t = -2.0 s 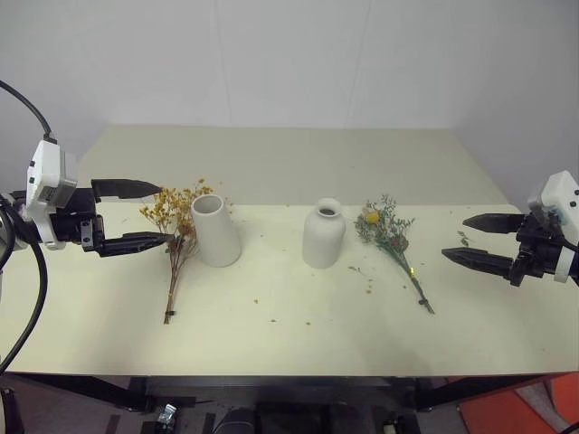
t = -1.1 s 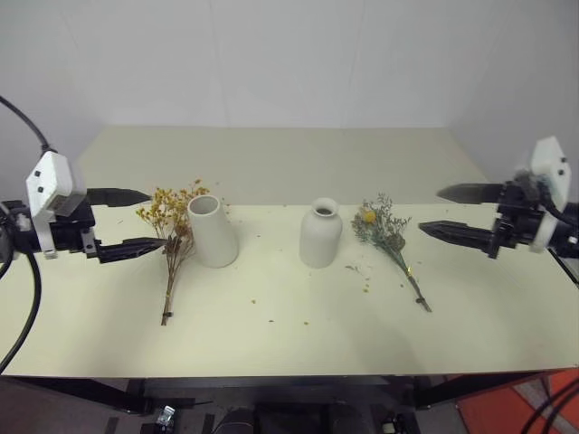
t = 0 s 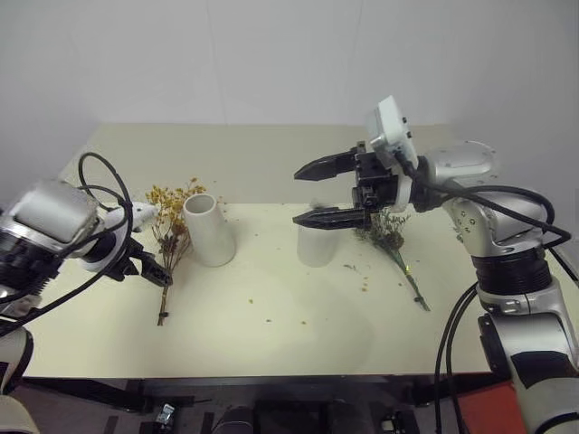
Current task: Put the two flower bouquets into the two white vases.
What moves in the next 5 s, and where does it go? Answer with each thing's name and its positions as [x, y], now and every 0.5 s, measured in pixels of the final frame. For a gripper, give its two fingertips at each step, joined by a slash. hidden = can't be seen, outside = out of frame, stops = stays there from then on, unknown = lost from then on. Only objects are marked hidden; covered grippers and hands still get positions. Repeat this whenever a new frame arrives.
yellow dried flower bouquet: [170, 234] [170, 234] [177, 233] [128, 81] [157, 5] [150, 41] [158, 64] [165, 88] [190, 137] [190, 159] [190, 159]
left gripper: [154, 261]/[172, 283] [157, 272]/[183, 280] [166, 269]/[173, 272] [141, 165]/[146, 168] [176, 72]/[179, 76] [177, 126]/[181, 128] [184, 150]/[188, 152] [192, 174]/[196, 177] [173, 168]/[192, 184] [129, 92]/[162, 126] [225, 34]/[250, 68]
right gripper: [294, 176]/[292, 219] [282, 184]/[282, 228] [282, 188]/[283, 231] [292, 194]/[292, 237] [283, 160]/[266, 187] [261, 163]/[242, 188] [261, 169]/[243, 195] [260, 176]/[243, 202] [262, 179]/[245, 204] [270, 177]/[254, 204] [315, 165]/[296, 189]

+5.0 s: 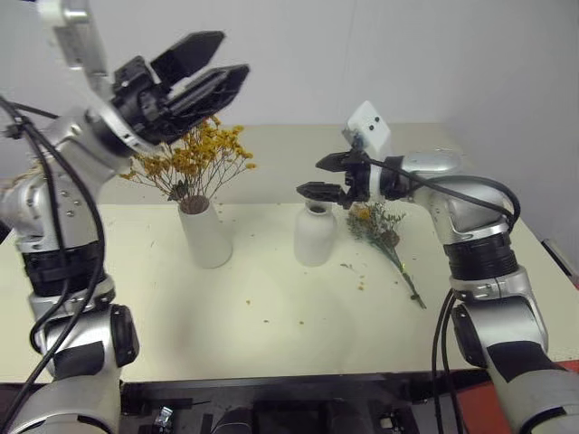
green bouquet with pine cone: [383, 237] [383, 237] [383, 237] [383, 237] [381, 237] [375, 237] [404, 63] [354, 65] [326, 94] [317, 122] [314, 140]
left gripper: [225, 34]/[250, 68] [327, 118]/[346, 156] [311, 146]/[333, 179] [311, 163]/[323, 197] [306, 168]/[315, 204] [308, 170]/[318, 206] [304, 170]/[310, 205] stops
right gripper: [315, 165]/[296, 189] [381, 169]/[356, 189] [419, 203]/[394, 221] [406, 240]/[387, 253] [400, 246]/[384, 257] [394, 249]/[389, 252] [395, 112]/[392, 115] [342, 111]/[337, 113] [322, 145]/[317, 147] [327, 165]/[312, 173] [343, 181]/[314, 201]

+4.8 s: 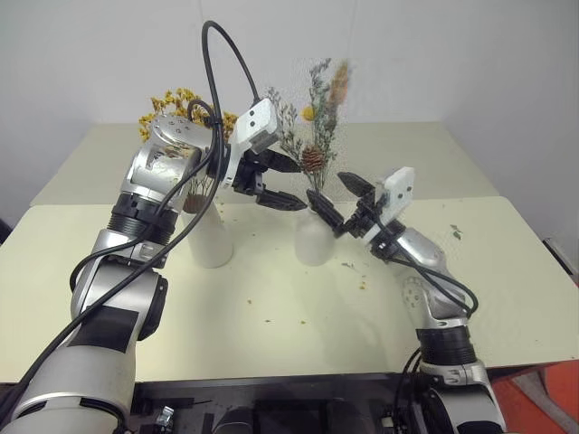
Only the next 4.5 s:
yellow dried flower bouquet: [188, 148] [184, 148] [179, 149] [179, 149] [178, 149] [177, 149] [177, 149] [177, 149] [176, 150] [166, 154]
green bouquet with pine cone: [312, 140] [316, 140] [316, 140] [316, 140] [319, 123] [320, 114] [325, 124] [340, 146] [349, 167] [327, 178]
left gripper: [302, 171]/[308, 207] [298, 169]/[305, 206] [293, 162]/[300, 201] [293, 161]/[301, 200] [290, 165]/[300, 201] [287, 166]/[298, 201] [287, 166]/[298, 200] [287, 167]/[298, 201] [284, 164]/[295, 199] [265, 146]/[277, 186]
right gripper: [337, 174]/[307, 191] [352, 192]/[324, 217] [348, 169]/[322, 184] [328, 176]/[307, 187] [321, 170]/[312, 175] [316, 168]/[311, 170] [321, 175]/[316, 177] [334, 184]/[319, 188] [357, 186]/[321, 201] [377, 190]/[350, 218]

